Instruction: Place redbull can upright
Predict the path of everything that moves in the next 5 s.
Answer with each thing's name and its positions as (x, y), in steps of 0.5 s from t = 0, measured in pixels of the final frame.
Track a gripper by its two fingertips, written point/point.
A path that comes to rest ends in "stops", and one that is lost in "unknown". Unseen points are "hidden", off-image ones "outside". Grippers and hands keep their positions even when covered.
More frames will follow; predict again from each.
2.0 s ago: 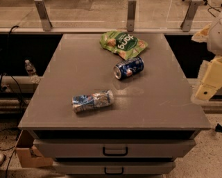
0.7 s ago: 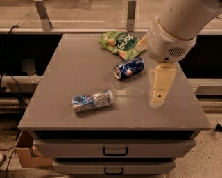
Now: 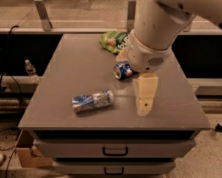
robot gripper with yellow fingers: (143, 114)/(117, 59) (136, 114)/(109, 64) (134, 113)/(107, 67) (133, 112)/(106, 69) (130, 114)/(102, 71) (126, 117)/(98, 73) (122, 120)/(93, 76) (119, 120)/(91, 76) (114, 120)/(89, 76) (109, 120)/(87, 75) (105, 119)/(86, 74)

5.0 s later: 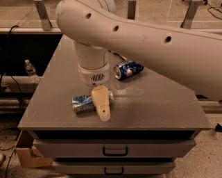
silver and blue Red Bull can: (93, 101) (93, 101) (93, 101) (93, 101) (93, 102) (94, 98) (95, 94) (101, 77) (105, 68) (107, 64) (108, 64)
robot gripper with yellow fingers: (105, 119)/(86, 74) (101, 121)/(86, 74) (96, 124)/(83, 76) (92, 125)/(81, 83) (87, 119)/(82, 95) (88, 112)/(84, 92) (88, 104)/(85, 89) (91, 84)/(90, 71) (94, 72)/(93, 61) (95, 65)/(96, 55) (97, 63)/(98, 53)

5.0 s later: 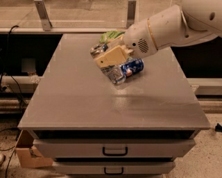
silver and blue Red Bull can: (108, 64) (107, 62) (105, 63) (97, 68) (93, 70) (89, 73) (84, 79) (83, 80) (83, 81) stops
robot gripper with yellow fingers: (97, 63)/(98, 53) (96, 61)/(98, 52) (95, 62)/(96, 52) (86, 65)/(90, 55) (82, 67)/(87, 57) (78, 70)/(84, 60) (74, 76)/(81, 66) (73, 78)/(81, 67) stops

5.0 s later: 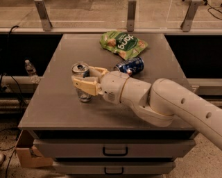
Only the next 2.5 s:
robot gripper with yellow fingers: (73, 79)/(80, 69) (70, 80)/(81, 67) (66, 89)/(91, 63) (65, 96)/(100, 60) (70, 96)/(100, 58) (89, 103)/(115, 62)

